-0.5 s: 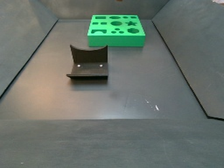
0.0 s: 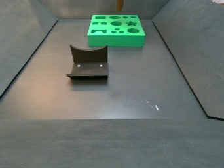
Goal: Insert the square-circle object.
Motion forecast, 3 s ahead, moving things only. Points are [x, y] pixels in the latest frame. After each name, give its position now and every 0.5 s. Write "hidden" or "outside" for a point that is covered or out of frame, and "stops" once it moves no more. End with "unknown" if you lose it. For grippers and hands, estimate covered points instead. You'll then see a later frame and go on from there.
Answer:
brown two-pronged peg: [120, 5] [121, 5] [123, 5] [127, 6] [130, 8] stops

